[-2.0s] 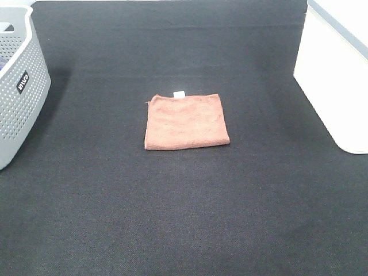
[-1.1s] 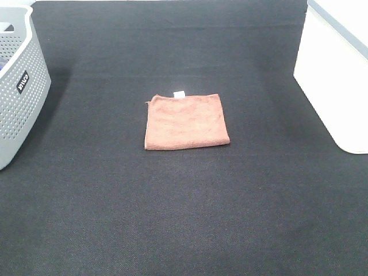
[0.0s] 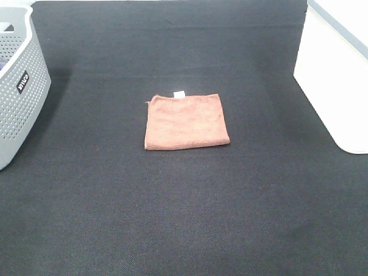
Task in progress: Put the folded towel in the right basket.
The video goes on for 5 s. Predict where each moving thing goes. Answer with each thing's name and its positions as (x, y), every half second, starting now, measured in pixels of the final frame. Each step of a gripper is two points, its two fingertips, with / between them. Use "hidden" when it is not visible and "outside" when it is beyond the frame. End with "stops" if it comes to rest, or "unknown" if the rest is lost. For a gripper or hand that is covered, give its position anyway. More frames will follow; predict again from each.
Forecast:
black robot gripper: outside outside outside outside outside outside outside (270, 56)/(303, 57) (233, 94)/(267, 98) (208, 106)/(240, 111) (207, 112)/(236, 118)

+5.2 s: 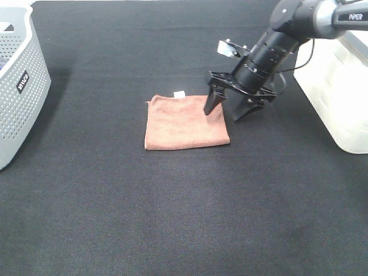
folded orange towel: (186, 122) (186, 122) (186, 122) (187, 121) (204, 107) (221, 92) (272, 43) (327, 7) (348, 14) (350, 21) hidden
black robot gripper: (206, 115)/(235, 121) (208, 119)/(234, 124) (207, 120)/(221, 120) (211, 119)/(214, 119) (217, 89)/(220, 90) (223, 59)/(226, 60) outside outside outside outside outside

